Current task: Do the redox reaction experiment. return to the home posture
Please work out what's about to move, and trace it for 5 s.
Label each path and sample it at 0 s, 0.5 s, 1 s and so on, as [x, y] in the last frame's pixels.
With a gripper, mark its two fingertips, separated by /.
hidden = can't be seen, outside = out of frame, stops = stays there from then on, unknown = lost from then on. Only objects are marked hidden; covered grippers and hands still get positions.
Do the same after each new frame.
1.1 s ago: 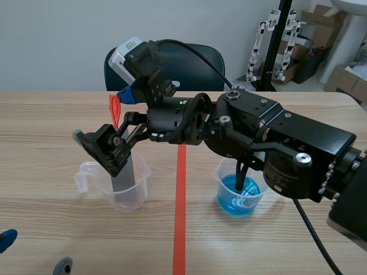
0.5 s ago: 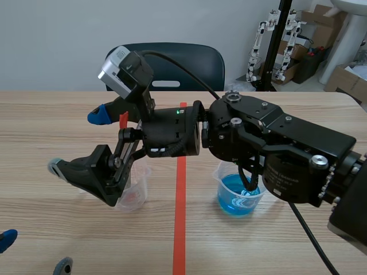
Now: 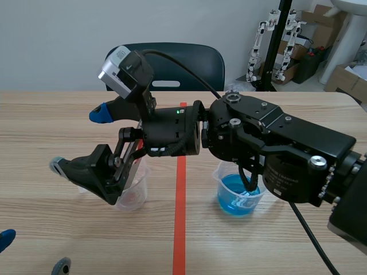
metal strip with red handle: [130, 169] [141, 179] stops
robot's left gripper: [7, 236]/[56, 259] outside outside outside outside outside outside outside outside outside/[6, 255] outside/[6, 255]
robot's right gripper: [58, 160]/[94, 117] [58, 148]/[92, 104] [58, 68]/[102, 22] [161, 26]/outside [260, 60]/[310, 27] [306, 82]/outside [339, 132]/outside [327, 168]/outside [306, 159]/outside [298, 155]/[360, 90] [299, 168]/[359, 103]

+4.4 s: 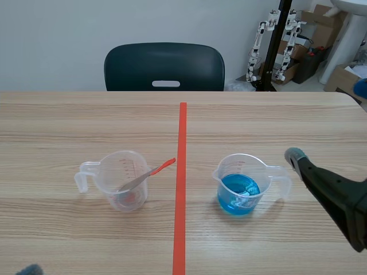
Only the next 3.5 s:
robot's right gripper: [298, 152]/[362, 89] [299, 168]/[359, 103] [301, 172]/[360, 108] stops

